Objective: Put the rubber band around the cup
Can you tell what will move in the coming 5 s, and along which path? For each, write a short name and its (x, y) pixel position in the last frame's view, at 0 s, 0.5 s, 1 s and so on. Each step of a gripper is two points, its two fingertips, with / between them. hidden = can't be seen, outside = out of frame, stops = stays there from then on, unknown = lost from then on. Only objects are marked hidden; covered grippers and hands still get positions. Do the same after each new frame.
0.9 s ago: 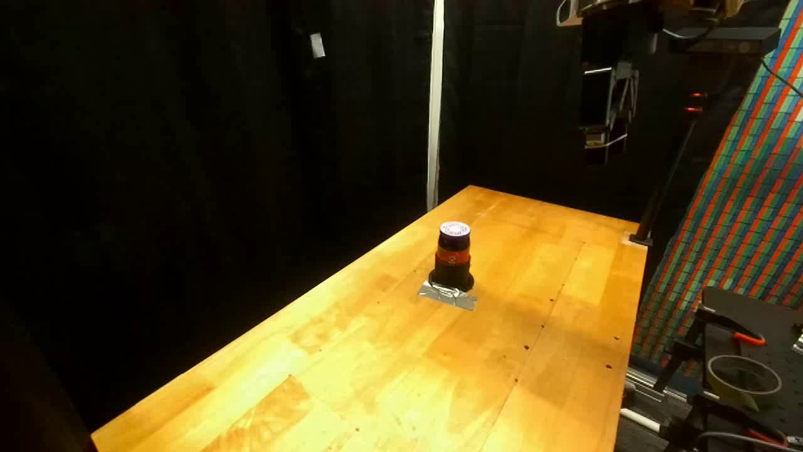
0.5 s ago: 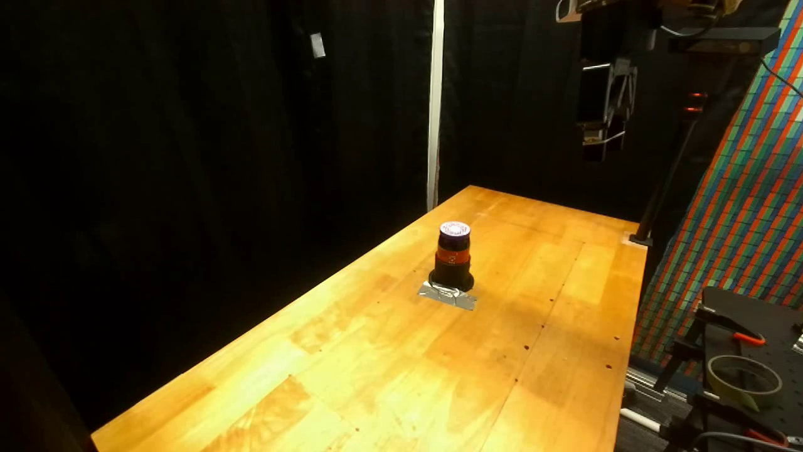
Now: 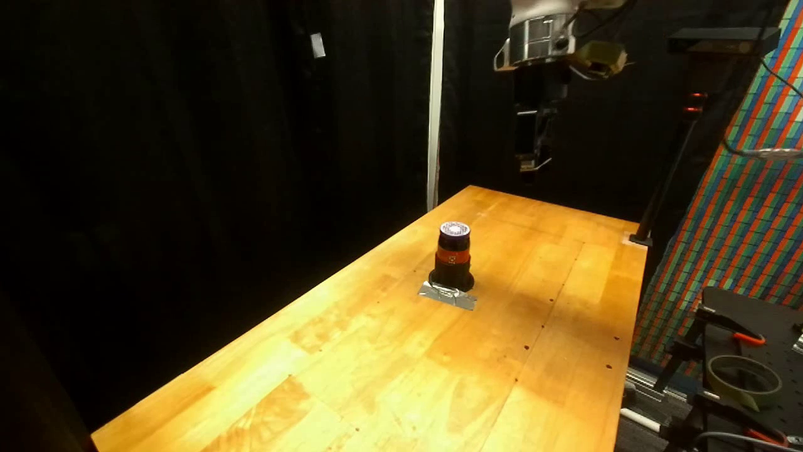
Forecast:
rubber band: (536, 166) (503, 183) (470, 199) (449, 216) (447, 221) (449, 228) (457, 238) (461, 247) (460, 250) (458, 245) (458, 241)
gripper: (541, 173)/(528, 183) (474, 197)/(457, 206) (467, 204)/(450, 215) (459, 219)/(443, 231) (454, 229)/(439, 241) (460, 233)/(447, 246) (483, 238)/(473, 254) (486, 242)/(481, 265) (483, 247)/(478, 273) (488, 253)/(485, 263) (476, 242)/(474, 247)

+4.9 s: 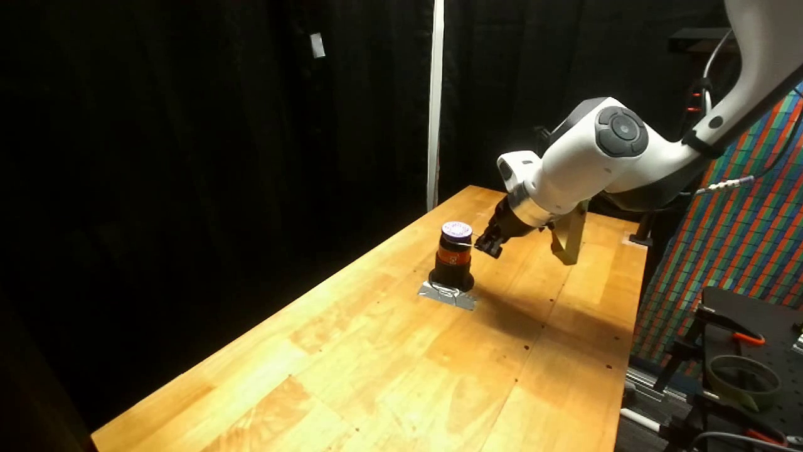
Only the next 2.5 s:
gripper: (479, 244)/(477, 248) (466, 240)/(464, 245) (474, 243)/(472, 247) (480, 229)/(475, 235) (494, 180)/(474, 203) (514, 195)/(492, 224)

